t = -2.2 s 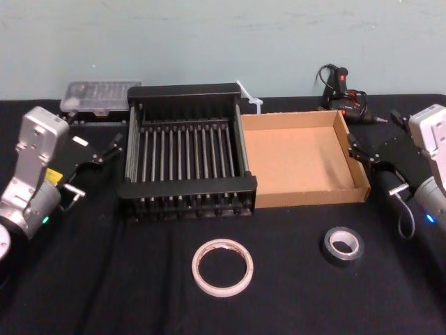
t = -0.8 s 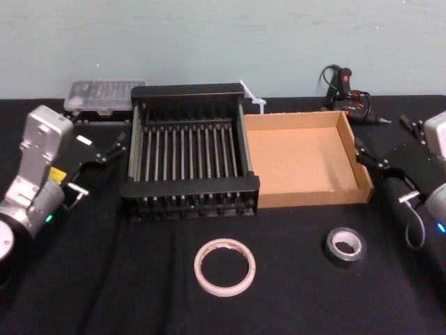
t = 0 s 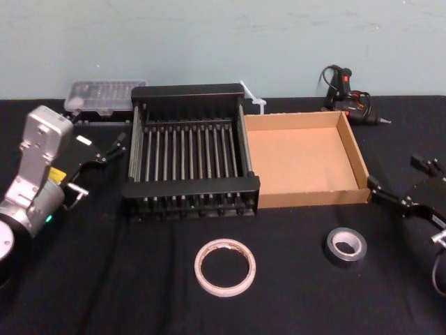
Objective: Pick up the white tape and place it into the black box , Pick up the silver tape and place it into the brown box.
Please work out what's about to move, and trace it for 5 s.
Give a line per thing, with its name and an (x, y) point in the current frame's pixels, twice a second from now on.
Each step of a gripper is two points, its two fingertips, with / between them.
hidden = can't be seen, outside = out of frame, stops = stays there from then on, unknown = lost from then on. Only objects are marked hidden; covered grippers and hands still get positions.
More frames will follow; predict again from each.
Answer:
silver tape roll: (344, 247) (344, 247) (344, 247) (344, 247) (344, 247) (344, 247) (345, 247) (349, 243) (346, 235) (346, 218) (346, 191)
robot's right gripper: (369, 177)/(410, 158) (366, 208)/(404, 188) (352, 229)/(388, 209) (349, 238)/(384, 219) (344, 239)/(378, 221) (341, 240)/(375, 221) (346, 236)/(370, 224) (355, 233)/(364, 228) (355, 224)/(361, 221) (354, 206)/(361, 202) (356, 176)/(362, 172)

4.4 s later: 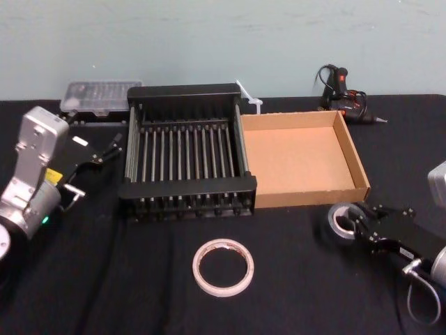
silver tape roll: (346, 223) (346, 196) (345, 169) (338, 151) (324, 146) (313, 141) (311, 140) (309, 148) (307, 156) stops
robot's right gripper: (354, 210)/(360, 207) (356, 181)/(362, 177) (355, 153)/(361, 150) (345, 139)/(351, 136) (330, 135)/(336, 132) (318, 129)/(324, 126) (317, 129)/(322, 127) (317, 129)/(323, 126) (309, 131)/(329, 122) (303, 134)/(335, 120) (301, 135)/(334, 120)

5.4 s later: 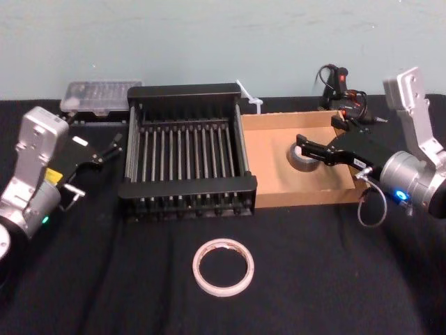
robot's right gripper: (302, 137)/(335, 121) (307, 151)/(339, 134) (304, 169)/(335, 150) (291, 194)/(320, 169) (284, 225)/(311, 197) (270, 245)/(296, 215) (253, 252)/(278, 220) (235, 254)/(258, 221) (227, 257)/(249, 224) (225, 260)/(247, 228) (227, 260)/(249, 229)

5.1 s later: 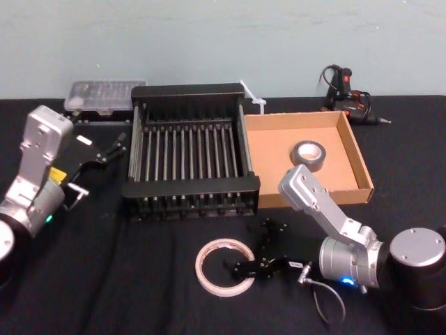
white tape roll: (224, 268) (224, 268) (226, 269) (228, 270) (230, 269) (230, 268) (234, 256) (240, 233) (247, 215) (245, 198) (237, 180)
robot's right gripper: (227, 260)/(249, 229) (228, 258)/(248, 230) (233, 251)/(243, 237) (239, 246)/(241, 242) (239, 246)/(241, 242) (239, 244)/(242, 240) (242, 227)/(245, 223) (253, 205)/(256, 201) (263, 188)/(266, 184) (264, 178)/(267, 175) (260, 163)/(263, 160)

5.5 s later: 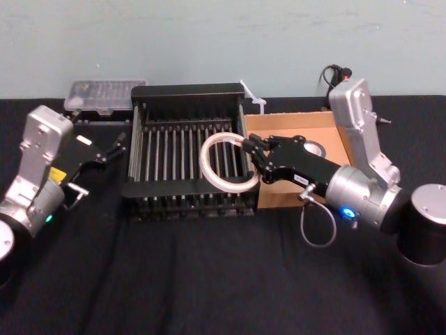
white tape roll: (230, 163) (217, 148) (210, 137) (208, 130) (207, 135) (208, 153) (208, 163) stops
robot's right gripper: (245, 142)/(249, 139) (231, 127)/(235, 125) (225, 119)/(228, 117) (222, 112)/(225, 110) (222, 111)/(225, 109) (216, 113)/(228, 106) (209, 118)/(234, 102) (215, 115)/(246, 97) (226, 114)/(258, 95) (243, 122)/(277, 103) (267, 131)/(304, 113)

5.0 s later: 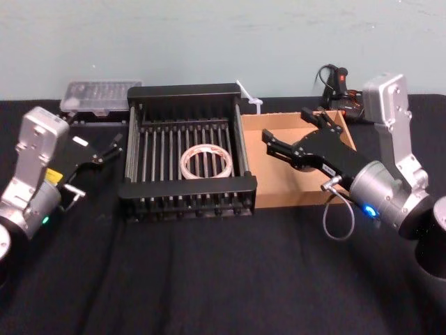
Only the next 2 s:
robot's right gripper: (267, 131)/(304, 113) (286, 142)/(326, 126) (294, 153)/(333, 139) (295, 157)/(333, 144) (295, 157)/(333, 144)

